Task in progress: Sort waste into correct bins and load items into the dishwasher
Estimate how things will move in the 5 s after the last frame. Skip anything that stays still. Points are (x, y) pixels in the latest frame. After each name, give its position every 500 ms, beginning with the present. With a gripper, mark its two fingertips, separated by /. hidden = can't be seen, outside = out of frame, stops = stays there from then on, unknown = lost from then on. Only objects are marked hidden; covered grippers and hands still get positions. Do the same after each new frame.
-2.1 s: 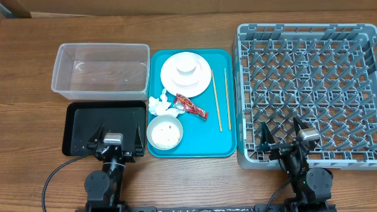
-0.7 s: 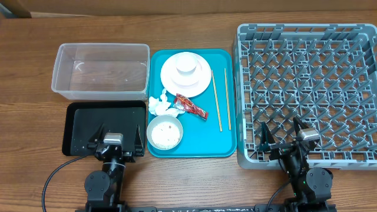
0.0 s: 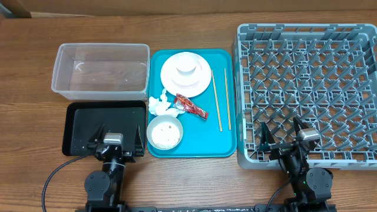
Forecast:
robot's left gripper: (105, 124)/(137, 125) (108, 125)/(137, 124) (120, 128)/(145, 129) (118, 114)/(147, 105) (145, 99)/(145, 99) (156, 112)/(169, 112) (153, 110)/(167, 109) (154, 107)/(170, 106) (155, 112)/(171, 110) (149, 103)/(166, 101) (157, 112)/(172, 111)

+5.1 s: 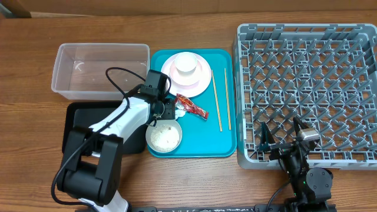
crumpled white napkin: (166, 107) (161, 97) (155, 78) hidden (117, 78) stops
red snack wrapper: (191, 107) (190, 107) (188, 108) (187, 110) (187, 110) (187, 110) hidden (187, 110) (187, 110) (184, 100) (172, 86)
robot's left gripper: (157, 113)/(172, 112) (165, 103)/(166, 103) (155, 81)/(155, 81) (126, 73)/(127, 73) (103, 85)/(125, 78) (129, 56)/(134, 54) (193, 116)/(195, 116) (194, 116)/(203, 113) (192, 117)/(198, 115) (194, 119)/(194, 119) (176, 84)/(176, 84)

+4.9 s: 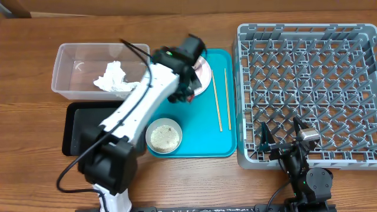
red snack wrapper: (181, 90) (133, 72) (131, 71) (131, 72) stops
robot's left gripper: (184, 93)/(184, 93) (136, 76)/(136, 75) (127, 75)/(131, 72) (136, 77)/(140, 75) (180, 111)/(180, 111) (193, 139)/(193, 139) (186, 131)/(194, 133) (186, 133)/(193, 134) (179, 132)/(186, 132) (177, 139)/(184, 139) (178, 138)/(183, 139)

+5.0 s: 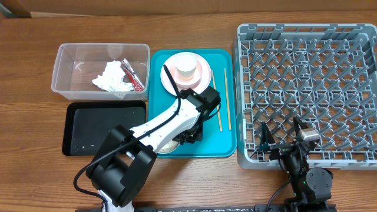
small grey bowl: (164, 136) (164, 136) (164, 135) (166, 130) (152, 120) (139, 113) (126, 115) (113, 117) (106, 115) (101, 111) (99, 112)
white rice: (165, 138) (165, 138) (165, 137) (166, 133) (152, 122) (138, 116) (124, 123) (110, 131) (104, 135) stops
robot's left gripper: (178, 138)/(183, 139) (178, 140)/(182, 140) (180, 140)/(180, 140) (187, 134)/(187, 134) (176, 118)/(176, 118) (154, 108)/(154, 108) (138, 115)/(138, 115) (115, 111)/(115, 111) (110, 110)/(110, 110) (100, 107)/(100, 107) (99, 109)/(99, 109)

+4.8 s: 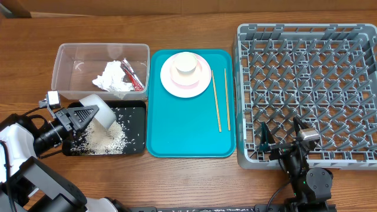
small grey bowl: (98, 112) (100, 112) (101, 111) (99, 107) (107, 111) (117, 119) (152, 122) (181, 122) stops
robot's left gripper: (98, 107)/(98, 107) (100, 109)/(100, 109) (100, 108)/(100, 108) (97, 104)/(97, 104) (104, 107)/(104, 107) (113, 115)/(113, 115) (154, 119)/(154, 119) (180, 116)/(180, 116) (190, 123)/(190, 123) (194, 129)/(194, 129) (195, 127)/(196, 127)

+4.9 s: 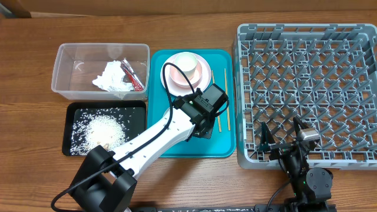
small grey bowl: (179, 122) hidden hidden (186, 123) stops
robot's left gripper: (195, 127)/(196, 127) (194, 127)/(197, 128) (191, 126)/(200, 128) (191, 123)/(192, 123) (182, 128)/(190, 129) (173, 128)/(179, 128) (176, 110)/(181, 111) (98, 90)/(126, 75) (83, 93)/(111, 76) stops
robot's right gripper: (263, 123)/(293, 117) (263, 123)/(293, 117) (263, 123)/(293, 117) (263, 123)/(293, 117) (263, 123)/(293, 117) (263, 123)/(293, 117) (263, 123)/(293, 117) (263, 123)/(293, 117) (263, 123)/(293, 117) (258, 126)/(284, 118) (274, 122)/(305, 118)

